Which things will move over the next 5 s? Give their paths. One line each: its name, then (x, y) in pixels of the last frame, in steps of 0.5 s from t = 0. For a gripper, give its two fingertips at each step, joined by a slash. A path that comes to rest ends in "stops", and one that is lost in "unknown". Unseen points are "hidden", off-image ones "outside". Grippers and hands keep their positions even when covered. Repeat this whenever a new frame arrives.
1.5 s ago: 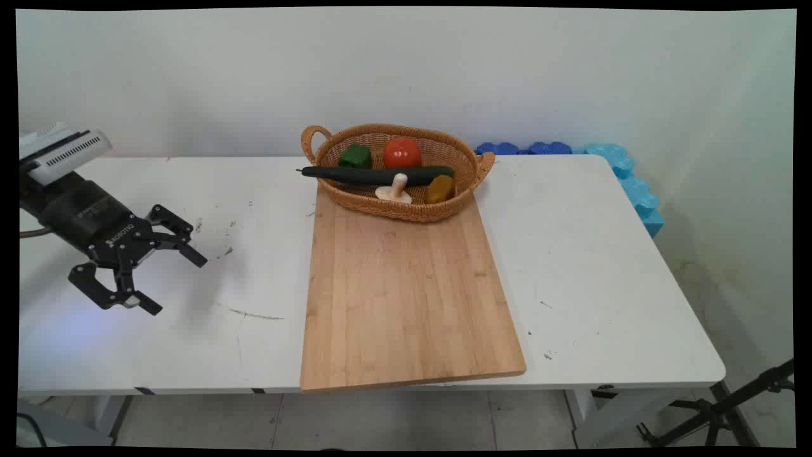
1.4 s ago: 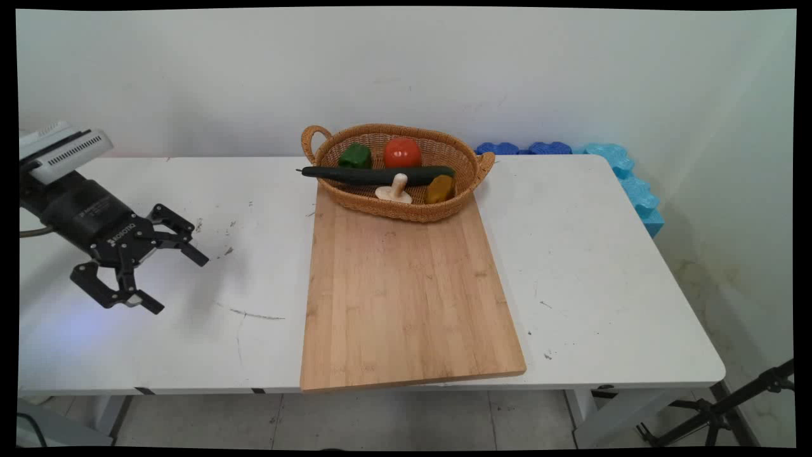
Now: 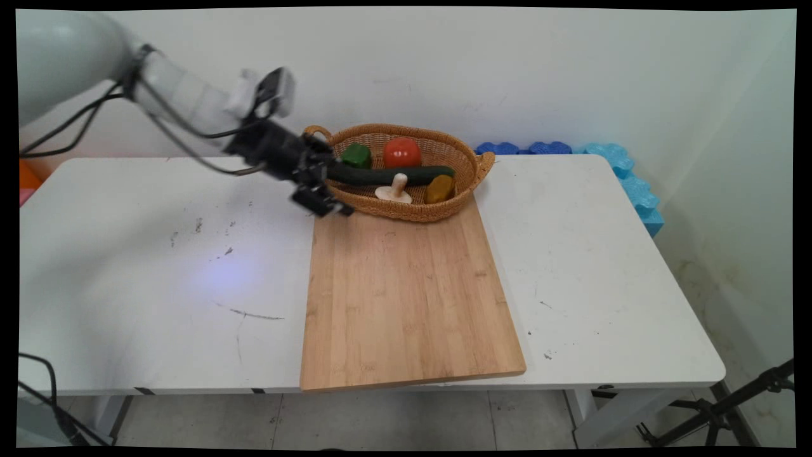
yellow-brown potato: (439, 190) (439, 190) (439, 190) (439, 190) (439, 190) (437, 190) (439, 179) (442, 174) (443, 201) (447, 248) (447, 279)
black two-finger gripper: (350, 213)/(349, 173) (410, 192)/(395, 159) (437, 193)/(417, 163) (451, 195)/(429, 168) (452, 197)/(429, 174) (450, 195)/(431, 180) (454, 180)/(436, 168) (456, 173)/(440, 162) (457, 206)/(448, 190) (458, 257)/(456, 239) (456, 288)/(456, 270)

